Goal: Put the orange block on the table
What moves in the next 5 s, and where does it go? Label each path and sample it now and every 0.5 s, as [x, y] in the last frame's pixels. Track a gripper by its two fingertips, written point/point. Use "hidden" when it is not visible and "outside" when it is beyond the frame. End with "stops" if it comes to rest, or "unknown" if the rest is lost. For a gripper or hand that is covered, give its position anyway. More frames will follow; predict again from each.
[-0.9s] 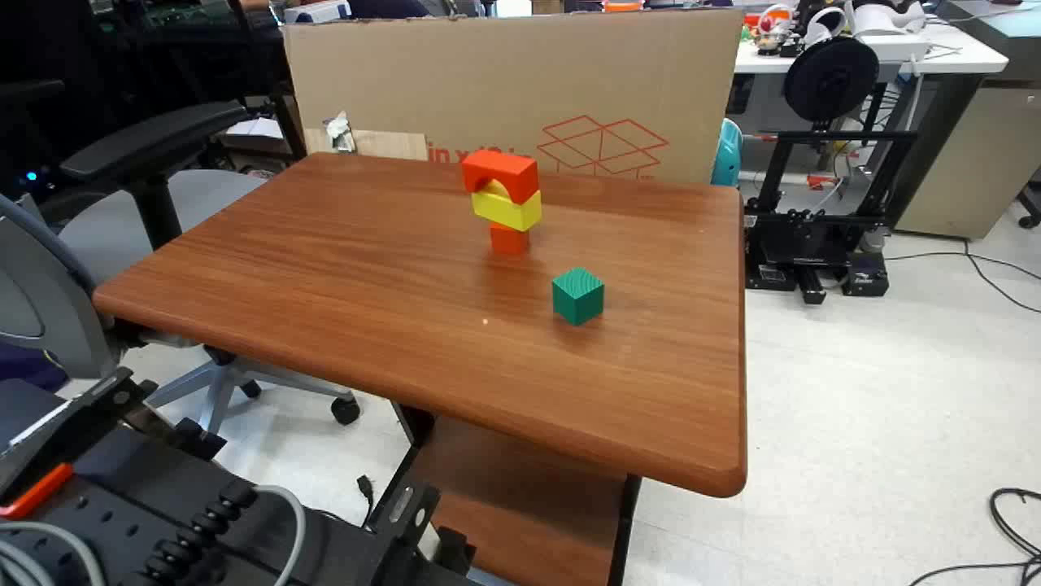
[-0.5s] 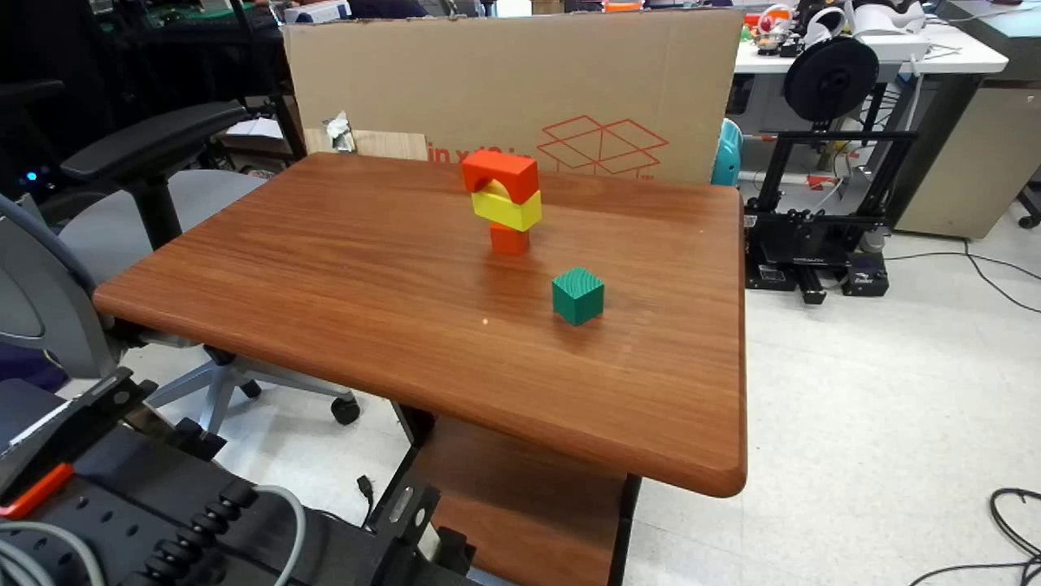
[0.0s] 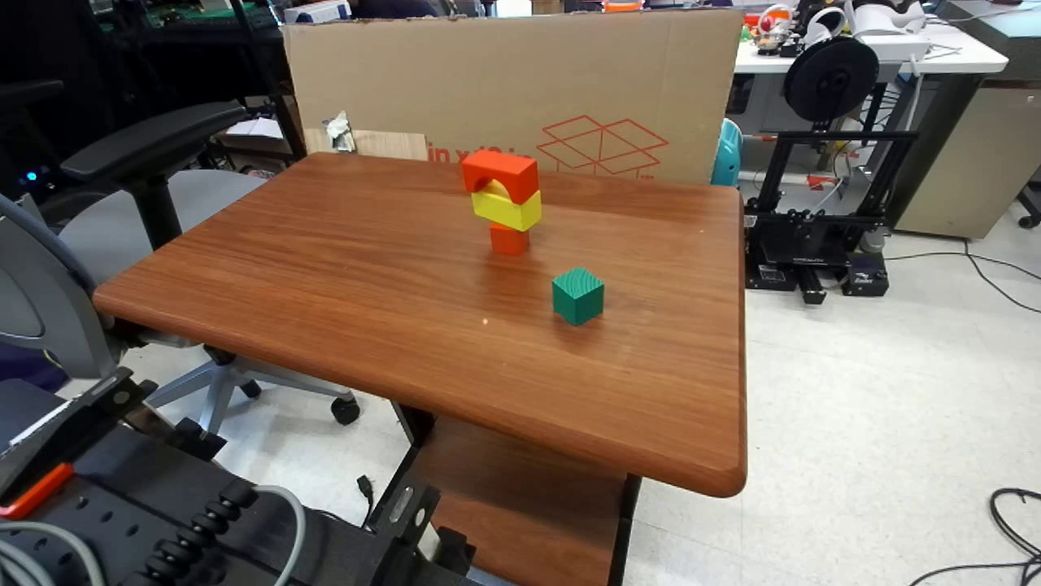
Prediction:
gripper: outside outside outside outside [319, 3]/outside [421, 45]/[377, 24] [526, 105]/[454, 80] [556, 117]/[464, 107] [548, 131]/[456, 125] [549, 144]/[460, 139] [541, 169]/[455, 162]

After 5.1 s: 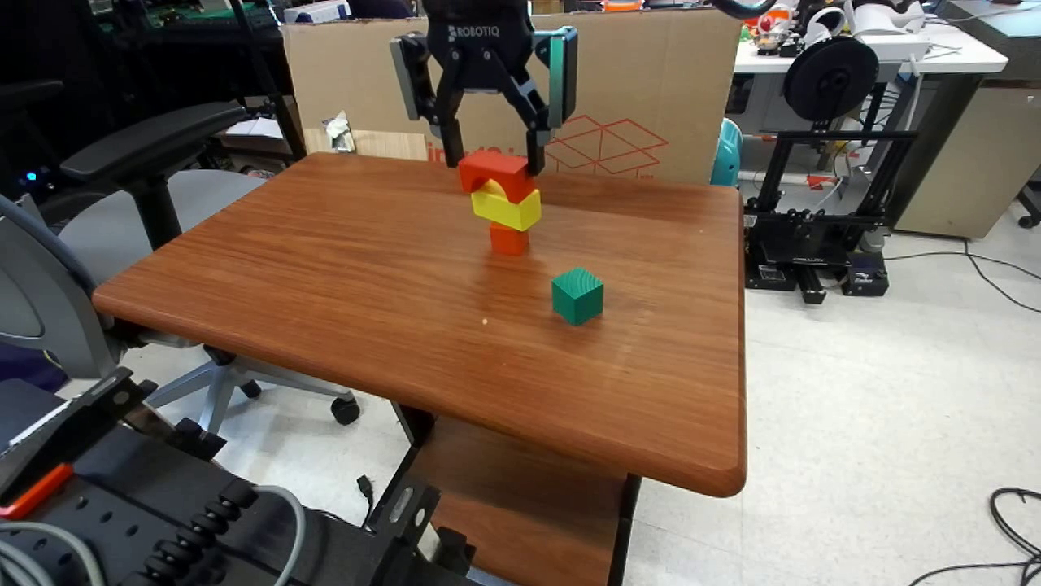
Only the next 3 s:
orange arch block: [496, 174] [485, 163] [425, 152] [363, 161] [365, 197] [366, 210] [366, 210]
gripper: [535, 175]/[460, 168] [526, 170]/[464, 163] [449, 149]/[393, 143] [394, 159]/[340, 157] [393, 206]/[342, 203] [399, 196]/[331, 187] [398, 113]/[329, 93]

